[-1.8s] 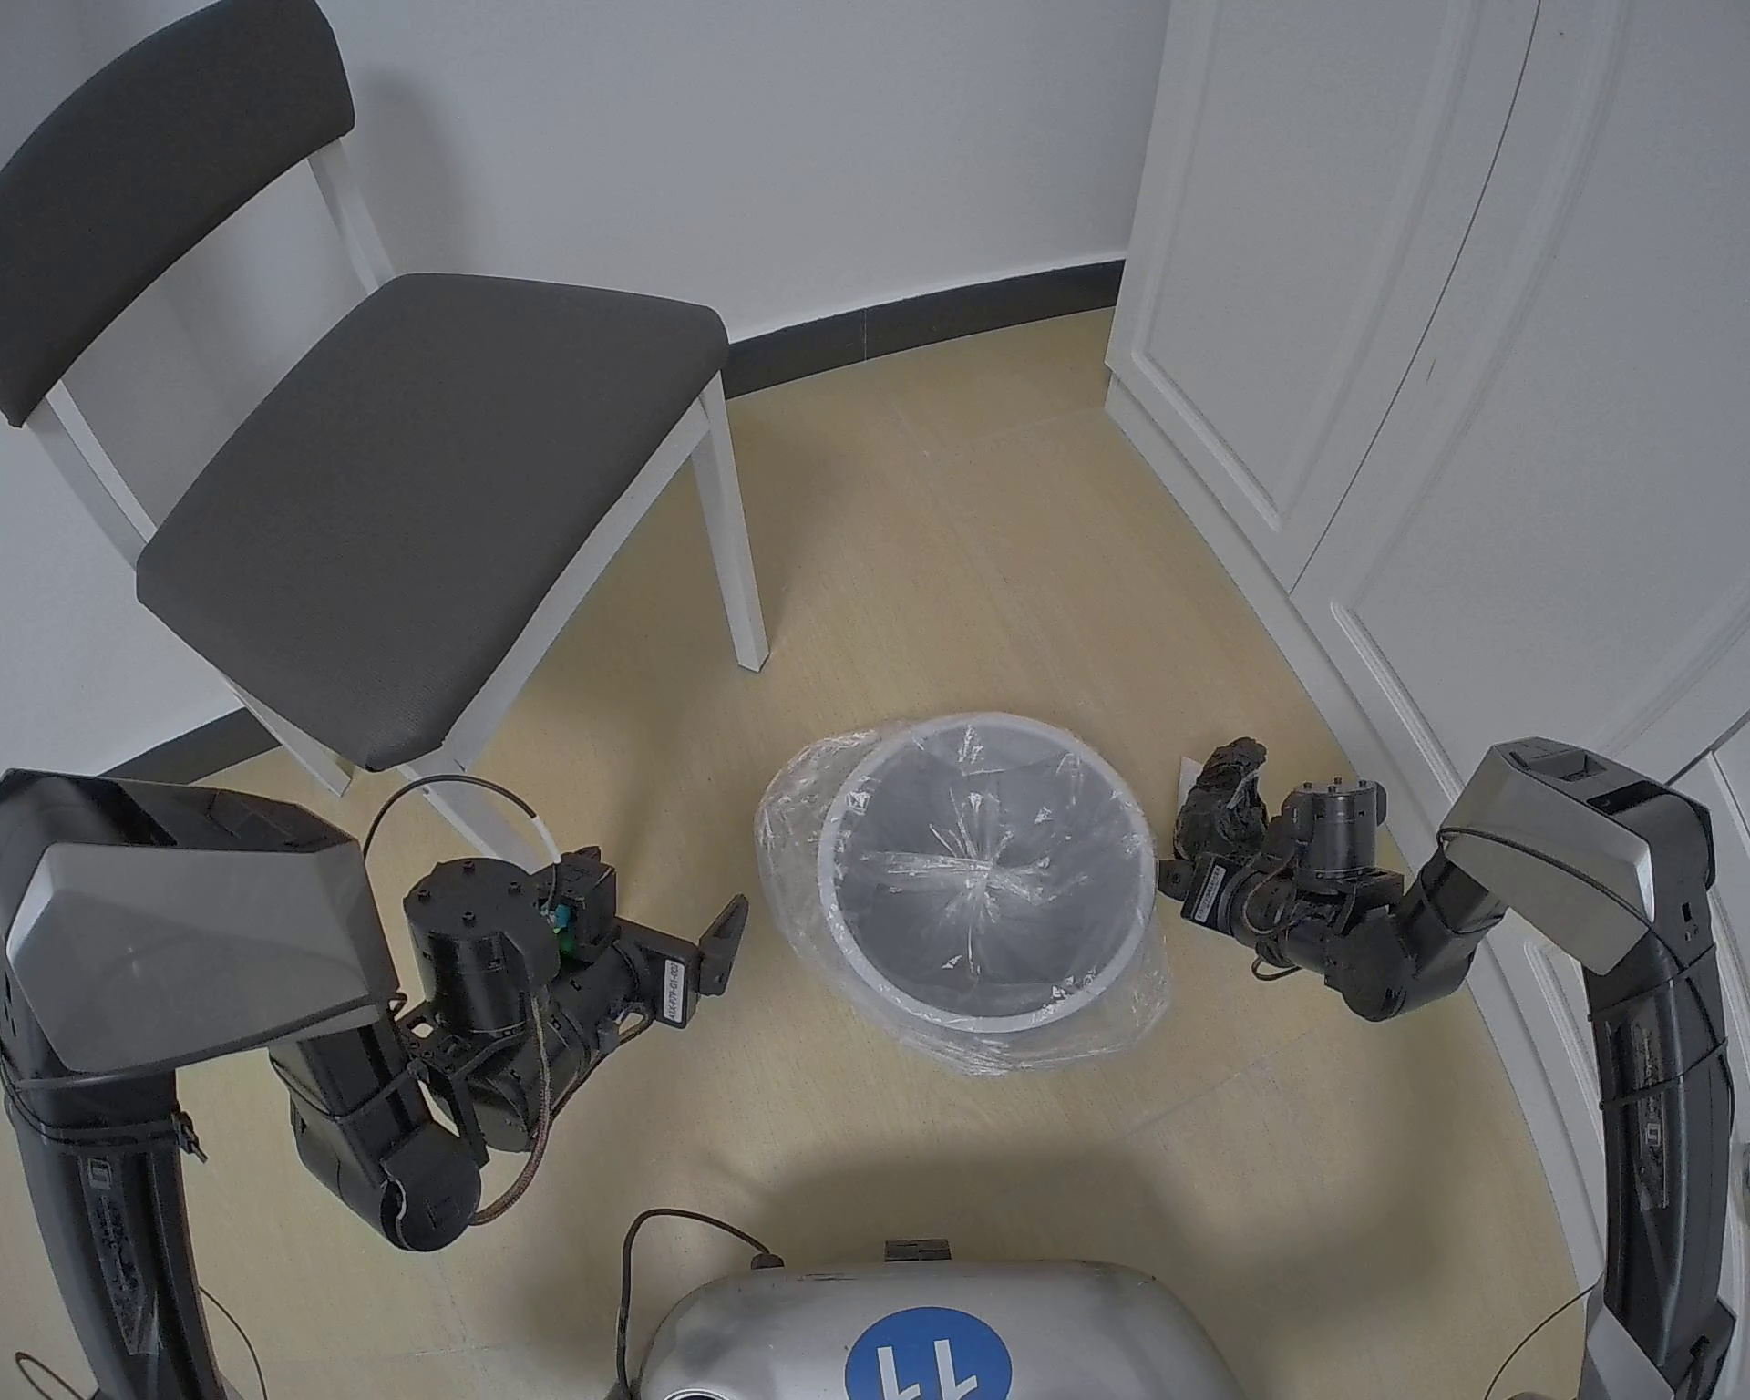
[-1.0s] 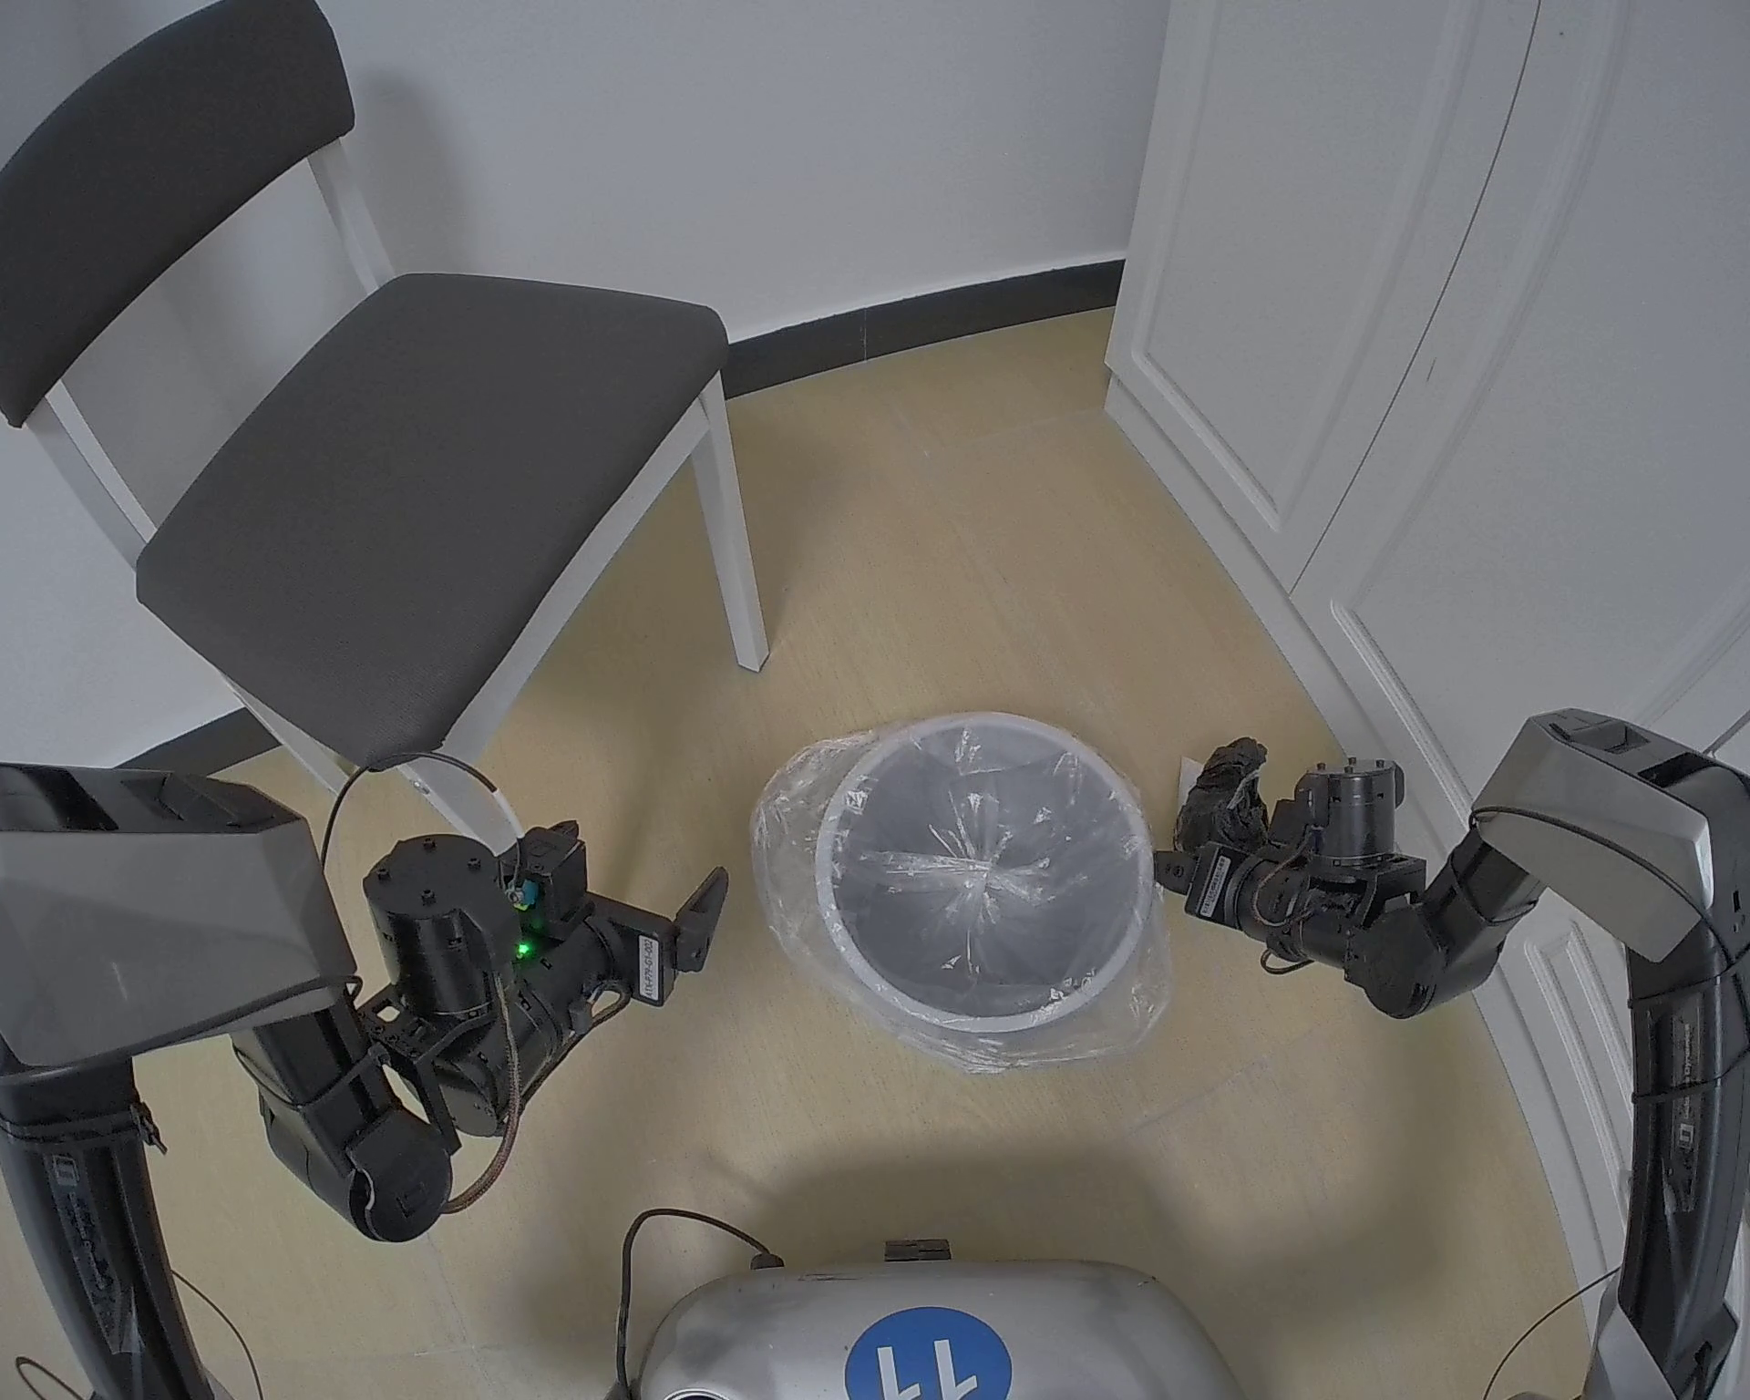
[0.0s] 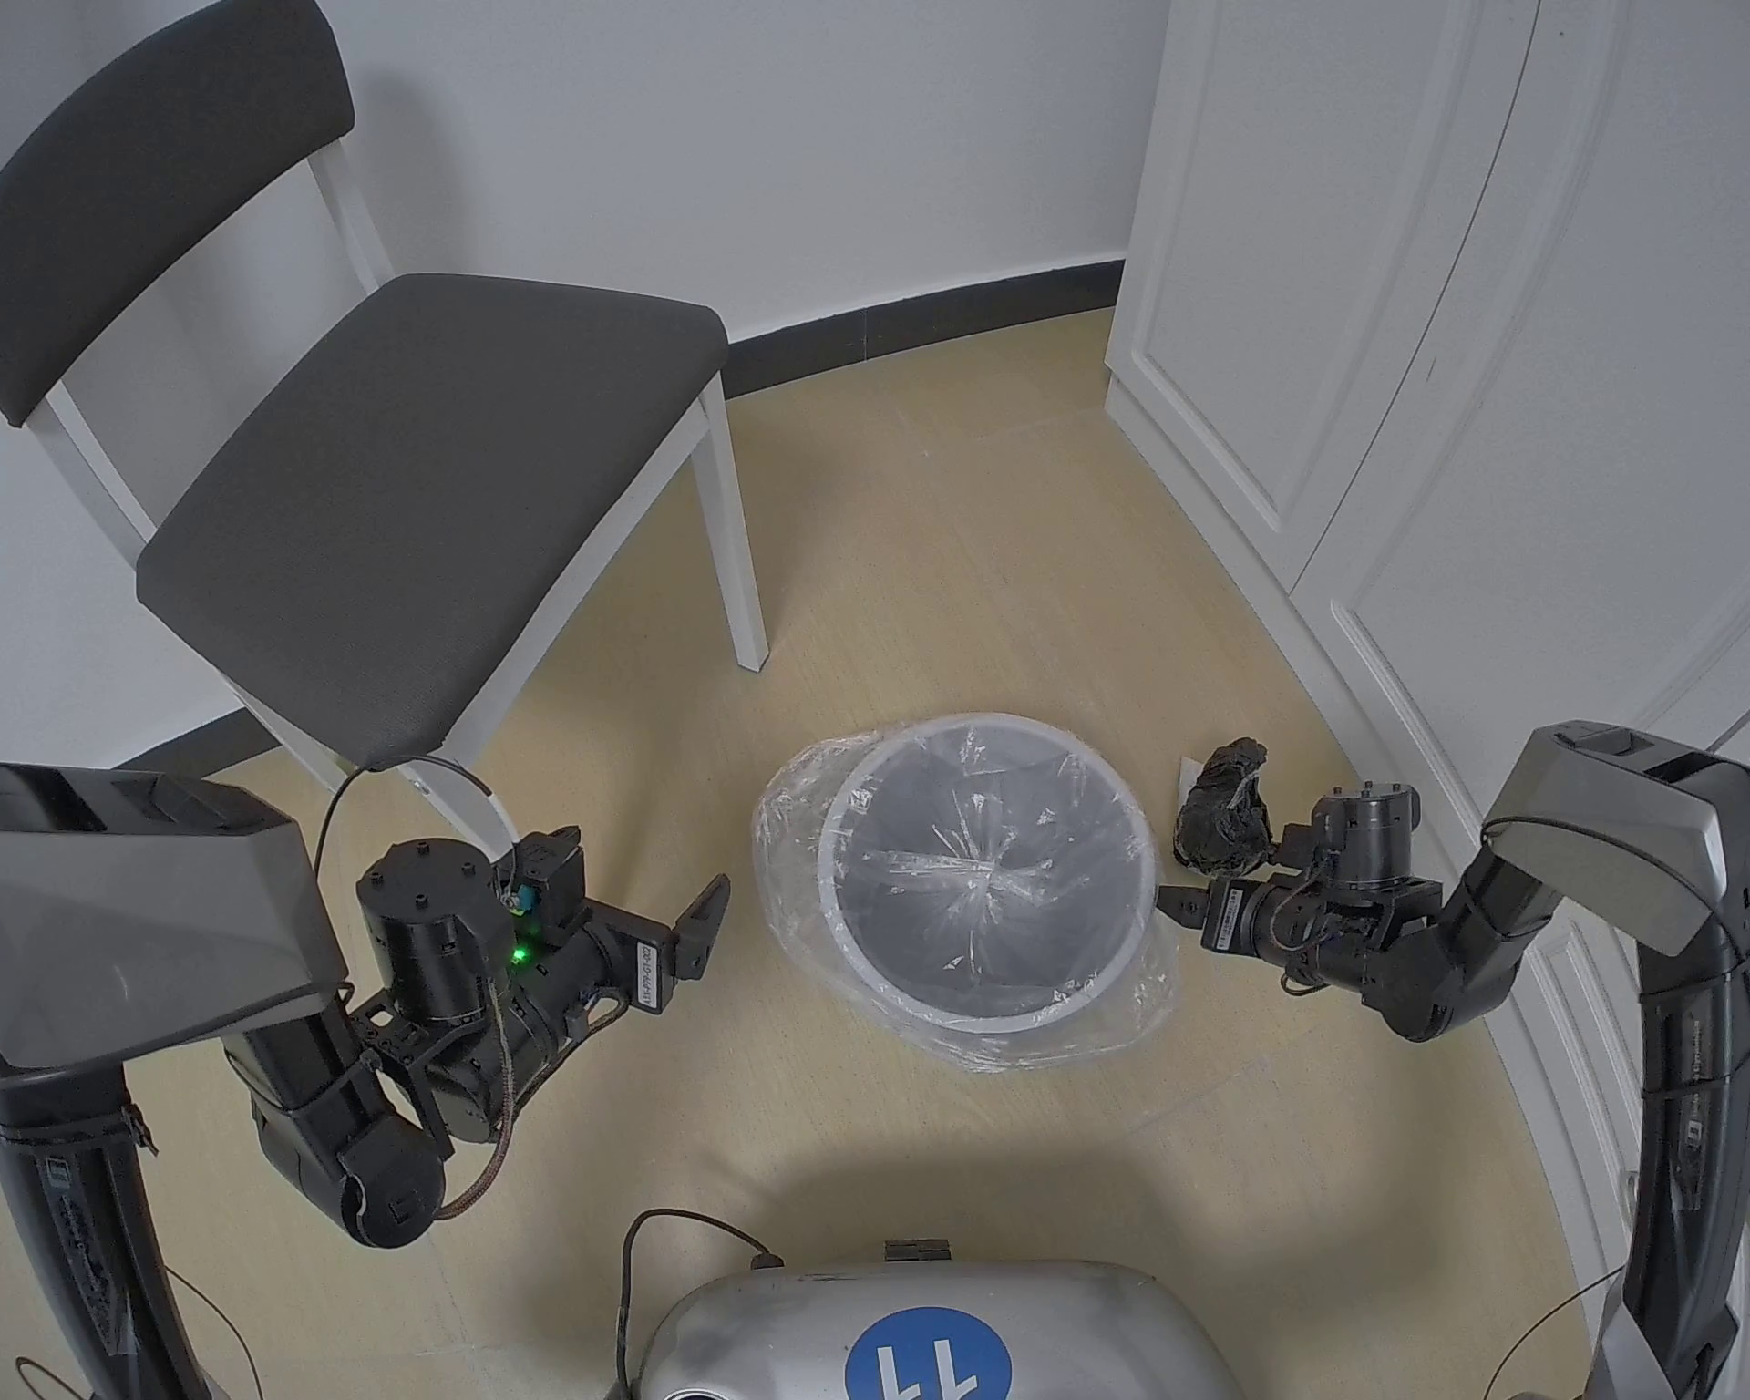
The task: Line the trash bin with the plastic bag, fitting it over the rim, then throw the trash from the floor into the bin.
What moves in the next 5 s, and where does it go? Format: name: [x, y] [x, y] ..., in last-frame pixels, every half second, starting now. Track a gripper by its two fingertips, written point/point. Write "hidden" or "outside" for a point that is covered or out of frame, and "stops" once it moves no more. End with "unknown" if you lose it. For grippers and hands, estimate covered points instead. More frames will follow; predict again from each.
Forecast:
crumpled black trash with white paper: [1225, 812] [1225, 812] [1225, 812] [1225, 812] [1225, 812] [1225, 812] [1226, 816] [1231, 822] [1242, 826] [1275, 801] [1224, 748]
robot's left gripper: [578, 841]/[720, 887] [576, 792]/[724, 833] [579, 733]/[733, 761] [575, 728]/[729, 754] [554, 805]/[704, 837] [541, 813]/[695, 841] [549, 799]/[722, 851] [541, 794]/[715, 846] [506, 810]/[673, 857] [486, 788]/[651, 834] [447, 775]/[610, 824]
robot's right gripper: [1157, 895]/[1247, 907] [1302, 859]/[1396, 847] [1352, 837]/[1439, 834] [1314, 811]/[1401, 824] [1231, 800]/[1327, 807] [1207, 788]/[1301, 792] [1186, 812]/[1273, 826] [1216, 834]/[1242, 839] [1235, 855]/[1243, 857] [1279, 822]/[1288, 824] [1230, 749]/[1240, 751]

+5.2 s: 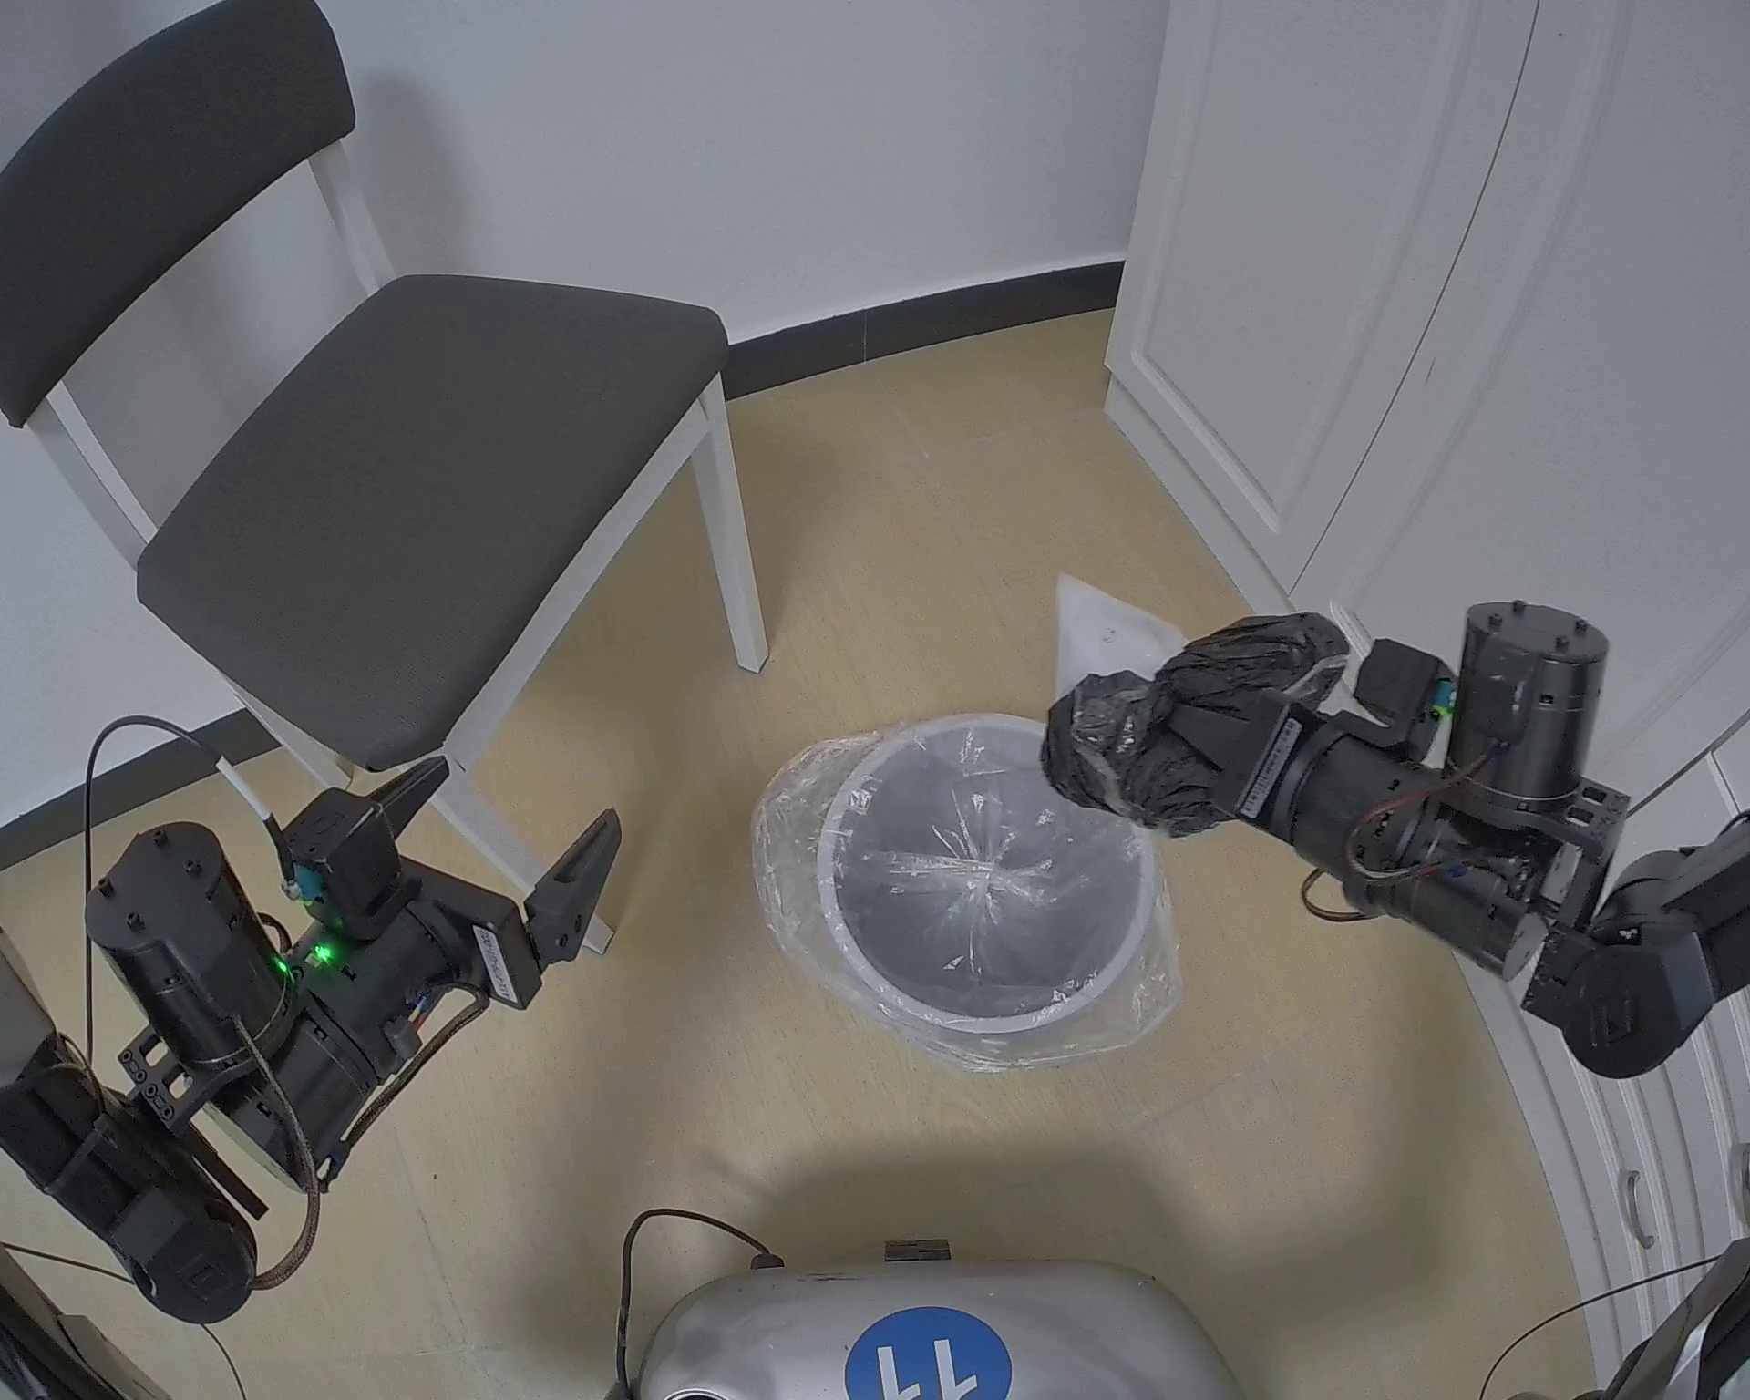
crumpled black trash with white paper: [1181, 719] [1078, 781] [993, 848] [979, 870] [1012, 826] [982, 826] [982, 882] [987, 900] [996, 898] [998, 932] [998, 932]
robot's right gripper: [1179, 719]/[1189, 724] [1043, 770]/[1052, 777] [1004, 847]/[1012, 855] [991, 873]/[999, 880] [1024, 824]/[1033, 831] [994, 828]/[1004, 835] [985, 934]/[996, 939] [1001, 887]/[1011, 893] [1003, 861]/[1025, 876] [956, 804]/[1061, 880] [1004, 859]/[1137, 882]

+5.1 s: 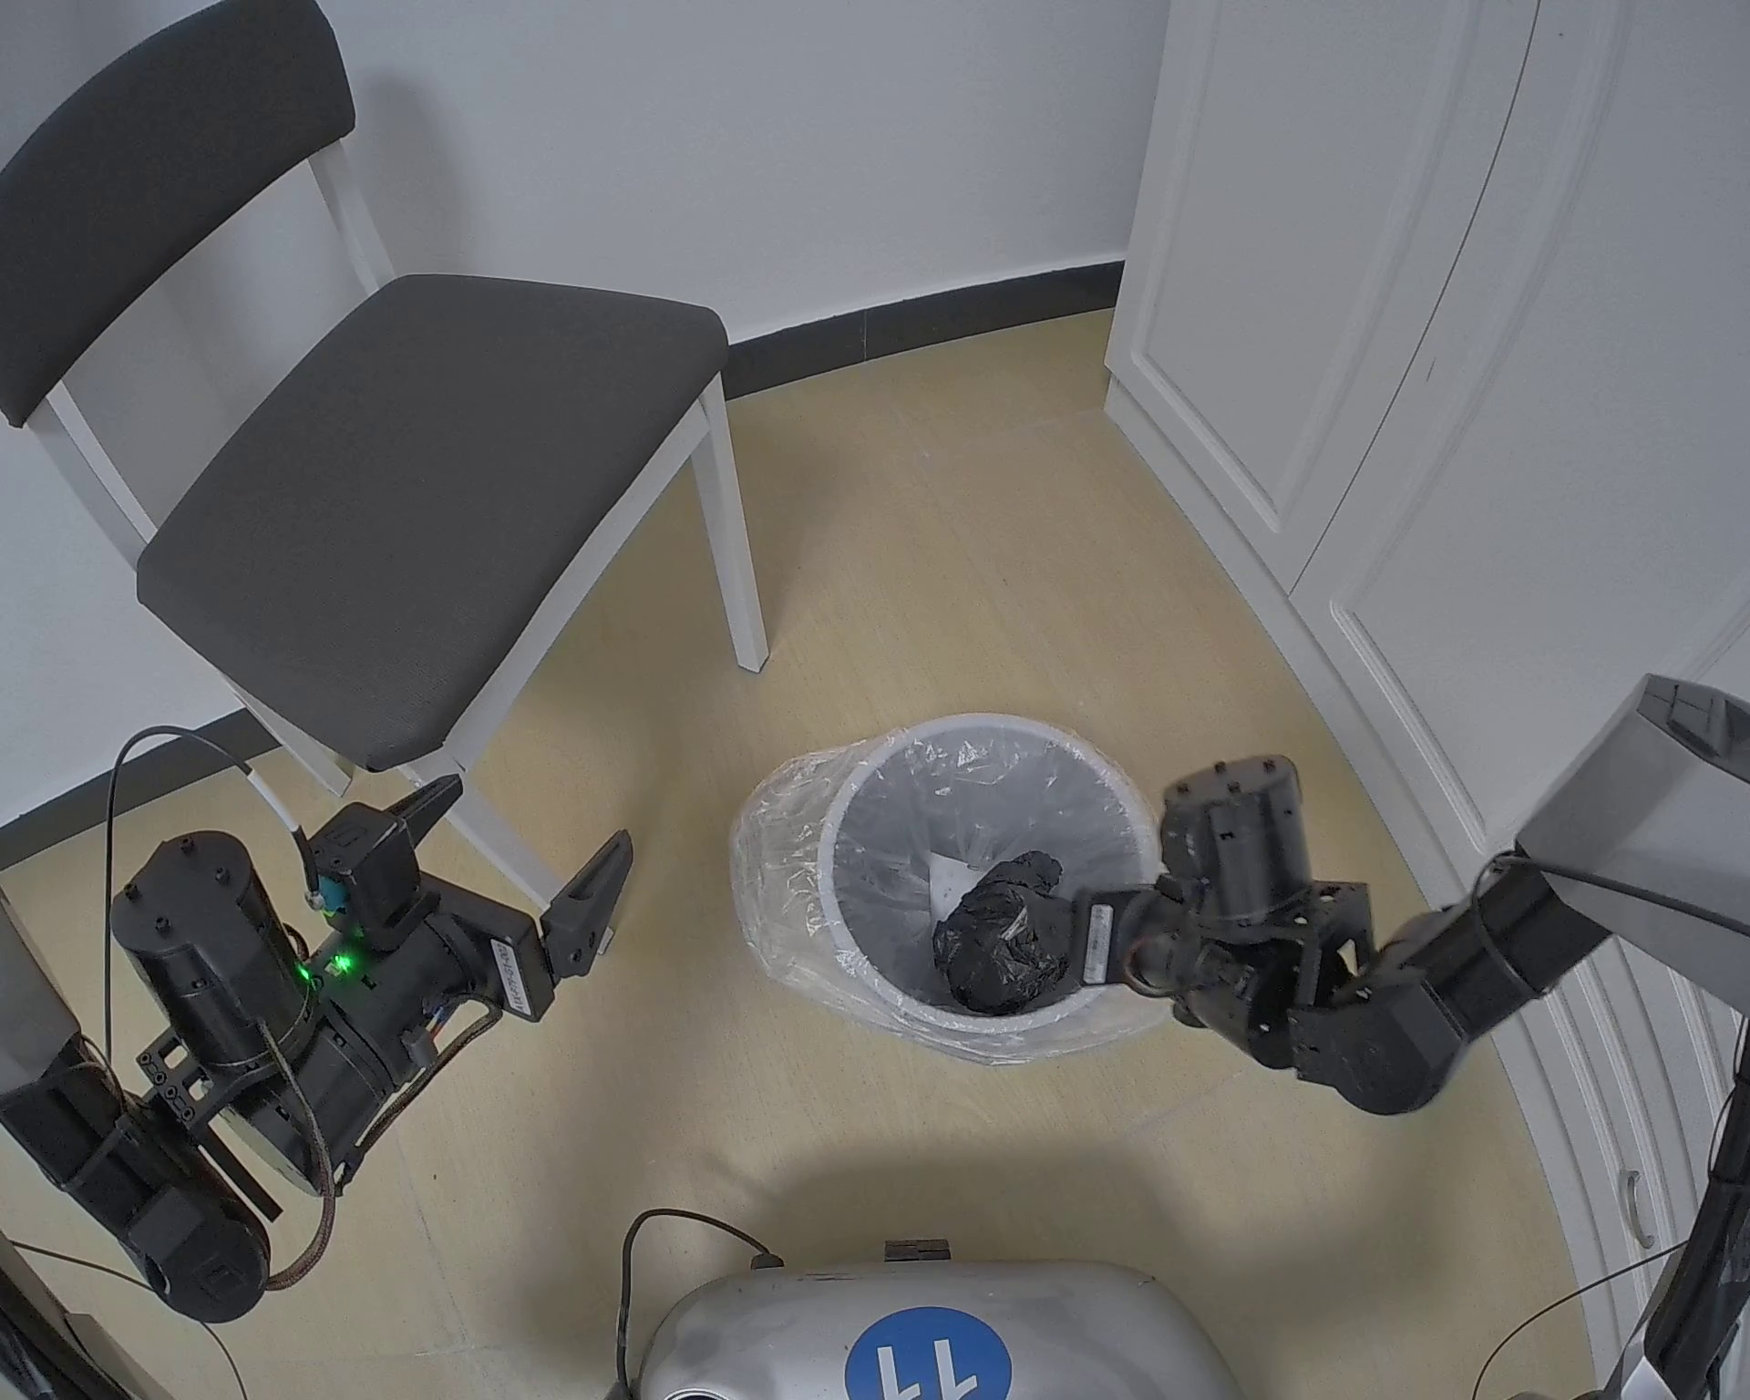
robot's left gripper: [460, 793]/[622, 847] [462, 801]/[623, 856] [464, 806]/[625, 860] [465, 811]/[625, 866] [465, 814]/[625, 871] [459, 818]/[620, 876] [304, 793]/[472, 852] [52, 803]/[181, 837] outside outside outside
robot's right gripper: [1040, 896]/[1176, 892] [1226, 964]/[1326, 879] [1194, 1018]/[1286, 955] [1189, 966]/[1285, 926] [1164, 986]/[1261, 949] [1203, 952]/[1305, 910] [1361, 889]/[1478, 855] [1558, 751]/[1663, 744] [1708, 790]/outside outside outside

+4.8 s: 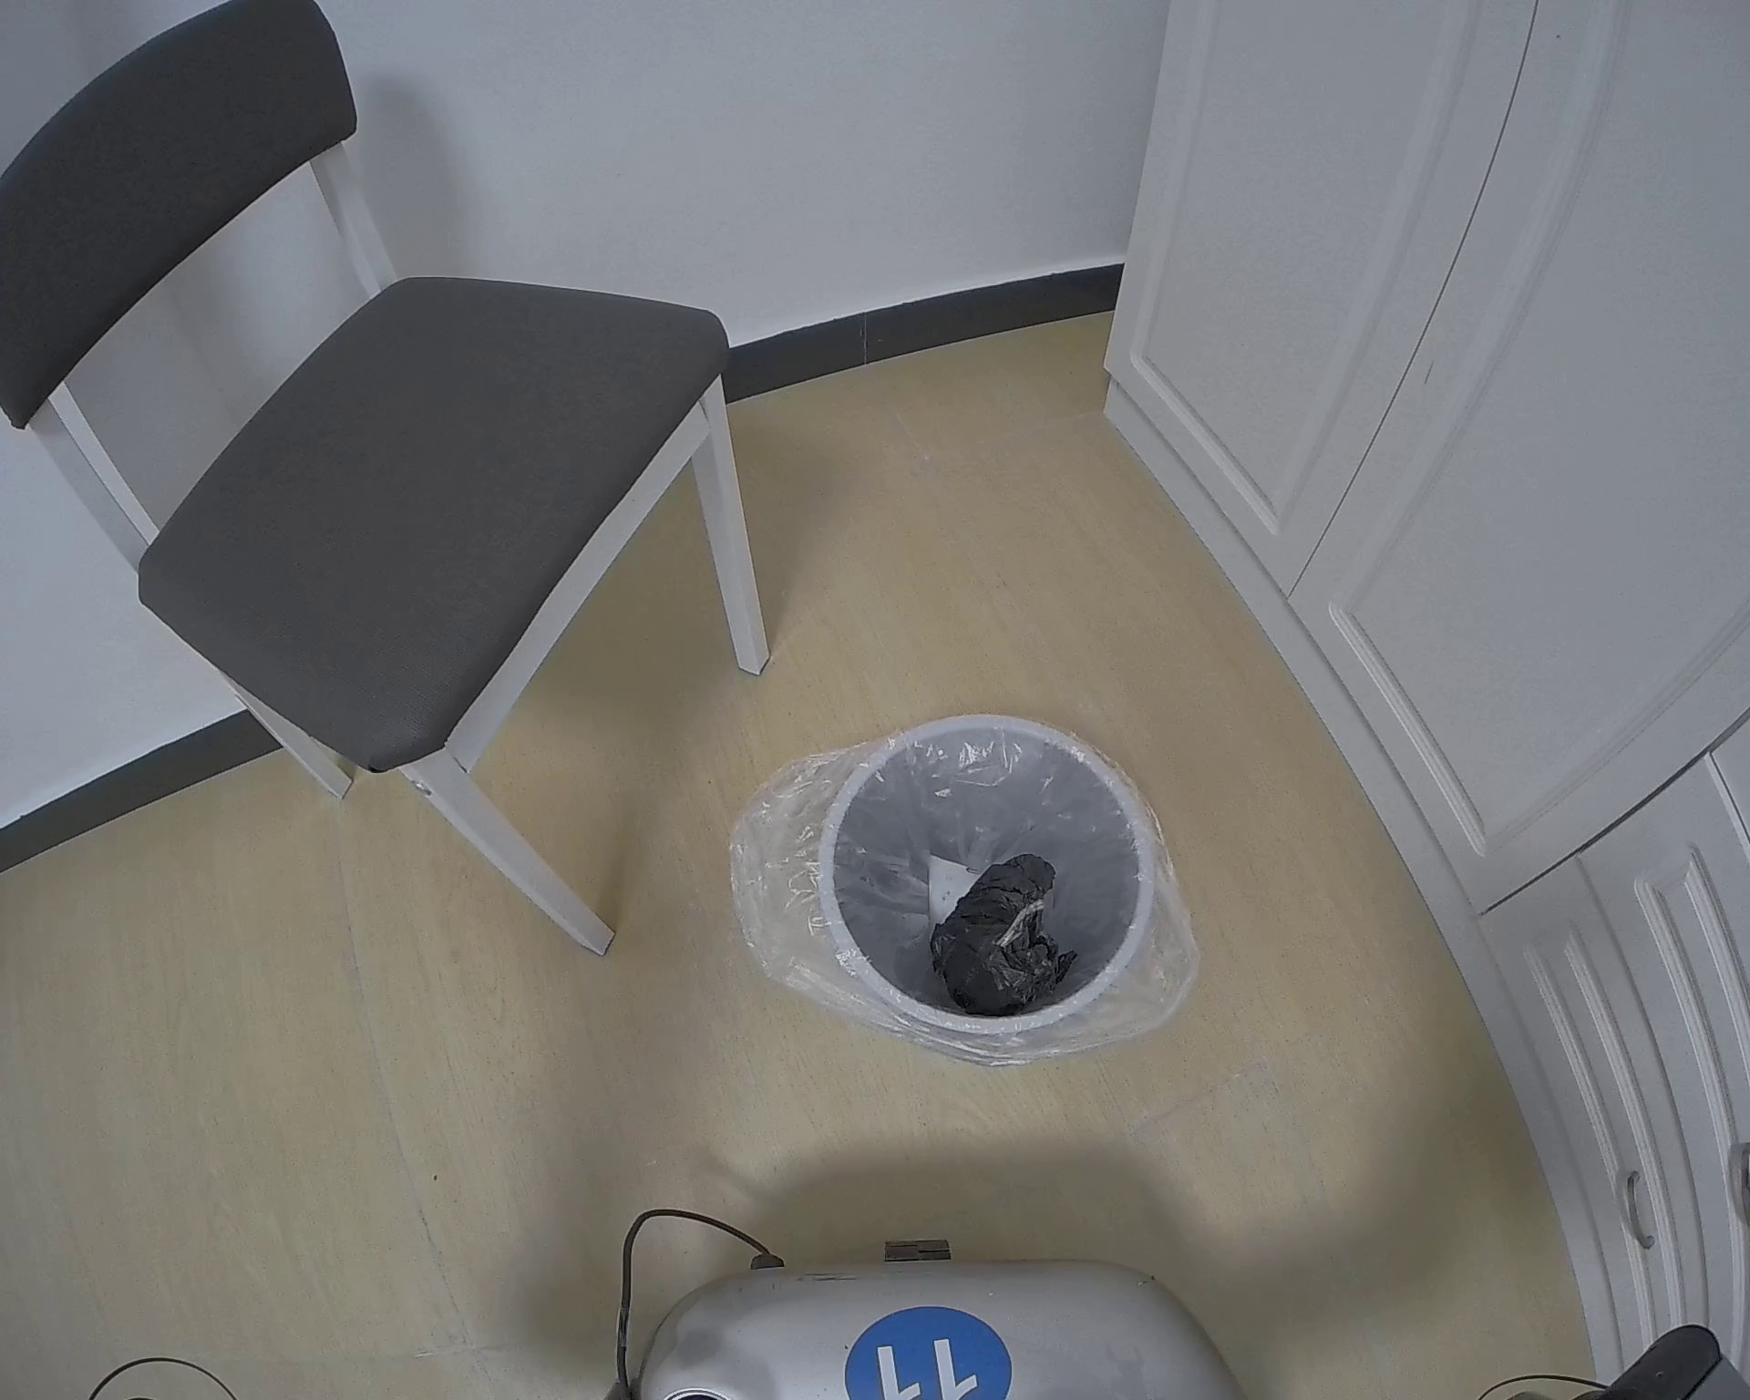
robot's left gripper: outside outside outside outside outside/[51, 1125] [42, 1151]/[160, 1201] [51, 1160]/[166, 1207] [78, 1173]/[205, 1239] stops
robot's right gripper: outside outside outside outside outside outside outside outside [1643, 1177]/outside [1635, 1186]/[1743, 1098] [1640, 1180]/[1728, 1124]

